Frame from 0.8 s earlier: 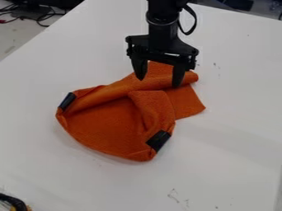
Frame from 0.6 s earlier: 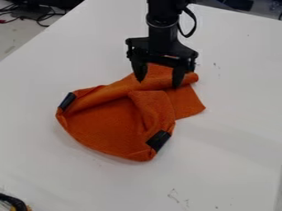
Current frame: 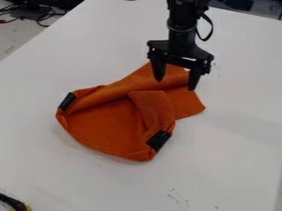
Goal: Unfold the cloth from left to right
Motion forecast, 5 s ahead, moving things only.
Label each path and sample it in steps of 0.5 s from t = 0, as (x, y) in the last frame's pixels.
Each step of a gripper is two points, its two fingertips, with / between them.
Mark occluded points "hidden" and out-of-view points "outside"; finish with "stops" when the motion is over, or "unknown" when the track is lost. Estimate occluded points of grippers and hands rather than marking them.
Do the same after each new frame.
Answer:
orange cloth with black tape: (132, 111) (132, 111) (132, 111) (132, 111) (132, 111) (131, 108) (129, 103) (128, 100) (126, 101) stops
black robot gripper: (159, 81)/(191, 90) (167, 68)/(192, 77) (164, 75)/(189, 84) (172, 82)/(192, 90) (177, 85)/(188, 89) (171, 70)/(177, 72) (145, 44)/(150, 46) (122, 37)/(127, 39) (111, 40)/(118, 42) (104, 40)/(113, 42) (107, 26)/(128, 34)

